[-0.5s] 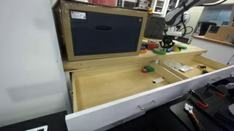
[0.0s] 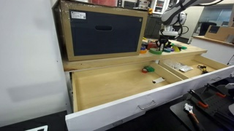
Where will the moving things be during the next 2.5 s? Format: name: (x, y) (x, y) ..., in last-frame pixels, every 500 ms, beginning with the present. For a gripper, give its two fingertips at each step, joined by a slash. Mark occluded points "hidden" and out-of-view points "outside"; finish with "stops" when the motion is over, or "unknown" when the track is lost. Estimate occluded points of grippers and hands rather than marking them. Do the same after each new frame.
gripper: (162, 52)/(159, 51) (163, 49)/(155, 48) (167, 43)/(158, 42) (167, 41)/(157, 39) (172, 40)/(162, 39) (179, 35)/(169, 35)

